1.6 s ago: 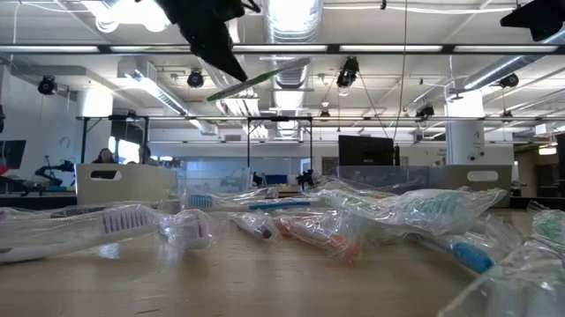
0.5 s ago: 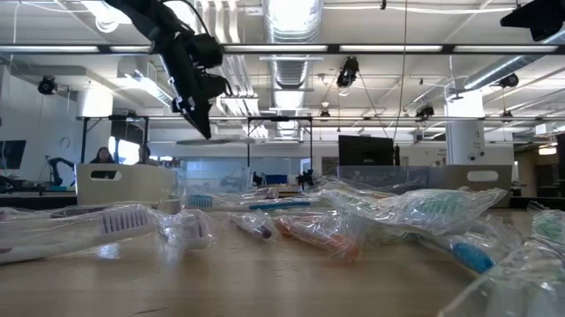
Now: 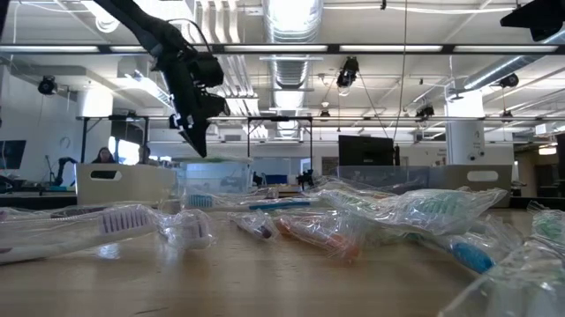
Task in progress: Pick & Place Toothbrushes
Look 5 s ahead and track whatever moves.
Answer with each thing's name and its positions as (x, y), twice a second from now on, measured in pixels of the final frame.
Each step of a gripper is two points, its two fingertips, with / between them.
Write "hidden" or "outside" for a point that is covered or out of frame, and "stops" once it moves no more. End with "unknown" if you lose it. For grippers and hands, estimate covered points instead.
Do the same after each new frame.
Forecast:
wrapped green-handled toothbrush: (210, 160) (207, 175) (206, 186) stops
robot's left gripper: (203, 156)/(203, 156) (200, 171)/(200, 171) (200, 188)/(200, 188) (200, 180)/(203, 180) (205, 146)/(209, 145) (212, 96)/(217, 93) (224, 39)/(227, 31) (237, 5)/outside (240, 4)/outside (249, 14)/(251, 2) (248, 16)/(248, 11)
robot's right gripper: (502, 23)/(502, 24) (502, 23)/(502, 24) (502, 23)/(502, 24) (502, 23)/(502, 24) (502, 23)/(502, 24) (502, 23)/(502, 24) (502, 23)/(502, 24) (501, 23)/(501, 23) outside outside (362, 44)/(362, 45)

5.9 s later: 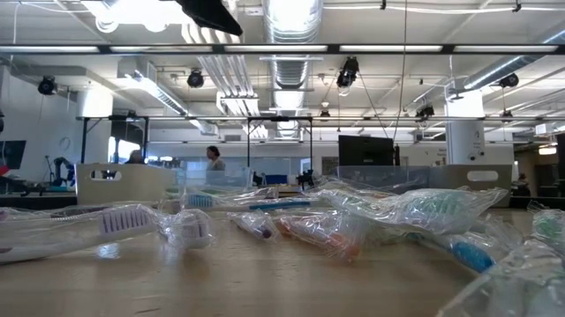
wrapped blue toothbrush: hidden hidden hidden hidden hidden hidden hidden hidden (415, 43) (331, 34) (301, 7)
robot's left gripper: (240, 33)/(238, 29) (238, 37)/(242, 27) (238, 41)/(243, 31) (243, 57)/(249, 47) (249, 74)/(255, 66) (249, 74)/(255, 65) (249, 74)/(255, 65) (250, 71)/(257, 60) (250, 44)/(254, 25) outside (258, 2)/outside
robot's right gripper: outside outside outside outside outside outside outside outside (544, 72)/(542, 72) (366, 48)/(366, 48) (319, 18)/(318, 17)

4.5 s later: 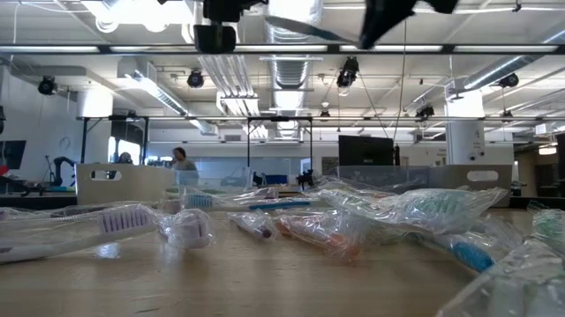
wrapped blue toothbrush: (331, 34) (301, 7) (293, 7) (262, 17) (224, 30) (183, 55) (147, 102) (121, 136) (115, 148) (115, 157) hidden
robot's left gripper: outside (258, 2)/outside outside outside (239, 20)/(240, 14) (179, 66)/(181, 64) (134, 115)/(138, 114) (115, 143)/(118, 143) (104, 155)/(107, 156) (109, 162)/(111, 165) (114, 173)/(116, 176)
robot's right gripper: (366, 48)/(366, 48) (319, 18)/(318, 17) (306, 17)/(305, 17) (309, 14)/(303, 9) (360, 14)/(360, 16) (394, 48)/(400, 49) (390, 56)/(397, 58) (388, 55)/(395, 58) (388, 57)/(395, 59) (389, 59)/(394, 60) (391, 64)/(394, 63)

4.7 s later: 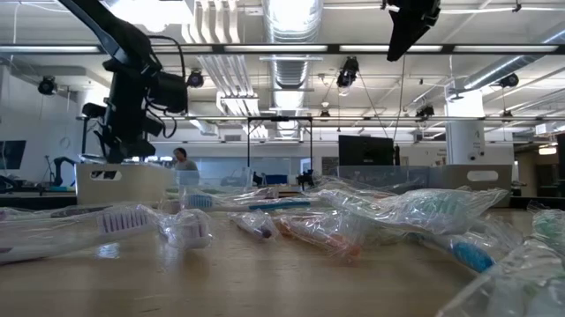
robot's left gripper: (110, 167)/(112, 169) (117, 177)/(118, 180) (118, 180)/(120, 182) (110, 170)/(117, 182) (133, 138)/(146, 141) (163, 82)/(176, 73) outside outside outside outside (75, 33)/(62, 26)
robot's right gripper: (390, 62)/(394, 61) (392, 65)/(394, 64) (392, 66)/(395, 65) (392, 66)/(395, 65) (391, 66)/(394, 65) (390, 65)/(393, 65) (374, 58)/(378, 59) (356, 47)/(360, 49) (355, 44)/(358, 47) (384, 72)/(387, 74) (399, 105)/(410, 110)

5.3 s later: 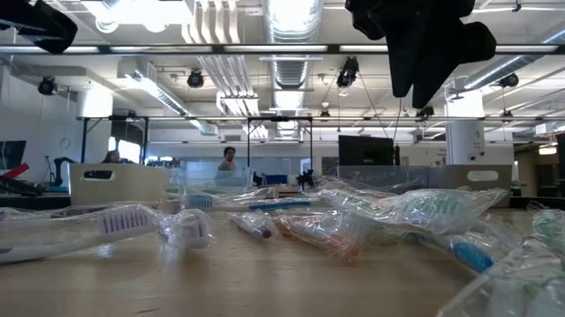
wrapped orange and white toothbrush: (408, 206) (408, 206) (408, 206) (413, 187) (420, 156) (428, 125) (386, 74) (434, 97) (448, 124) (453, 129) (459, 134)
wrapped toothbrush with green bristles: (406, 209) (406, 209) (406, 209) (408, 206) (410, 203) (413, 199) stops
wrapped turquoise and white toothbrush: (452, 245) (452, 245) (452, 245) (457, 245) (466, 246) (475, 247) stops
robot's left gripper: (68, 41)/(55, 34) (86, 34)/(75, 27) (113, 26)/(104, 20) (119, 75)/(109, 70) (116, 94)/(105, 91) stops
robot's right gripper: (398, 99)/(415, 109) (396, 132)/(417, 145) (397, 184)/(421, 192) (395, 212)/(417, 214) (413, 226)/(418, 226) (415, 139)/(416, 140) (385, 83)/(386, 84) (433, 102)/(434, 102) (452, 129)/(453, 128) (460, 137)/(461, 137) (464, 141)/(465, 140)

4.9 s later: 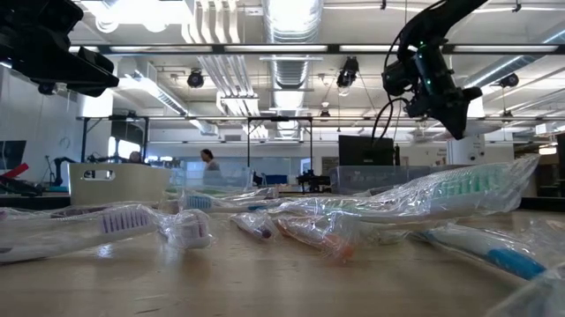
wrapped orange and white toothbrush: (457, 132) (462, 147) (461, 161) hidden hidden hidden hidden hidden hidden hidden hidden
robot's left gripper: (115, 97)/(105, 94) (115, 97)/(105, 94) (115, 97)/(105, 94) (113, 106)/(103, 104) (113, 107)/(103, 105) (113, 107)/(103, 105) (113, 108)/(102, 106) (113, 107)/(103, 105) (130, 75)/(121, 70) outside outside
robot's right gripper: (462, 139)/(462, 139) (469, 152)/(470, 151) (465, 171)/(466, 170) (461, 176)/(463, 175) (454, 176)/(461, 171) (434, 149)/(445, 144) (421, 107)/(429, 106) (416, 70)/(418, 72) (416, 56)/(416, 56) (412, 59)/(412, 60) (410, 58)/(410, 58)

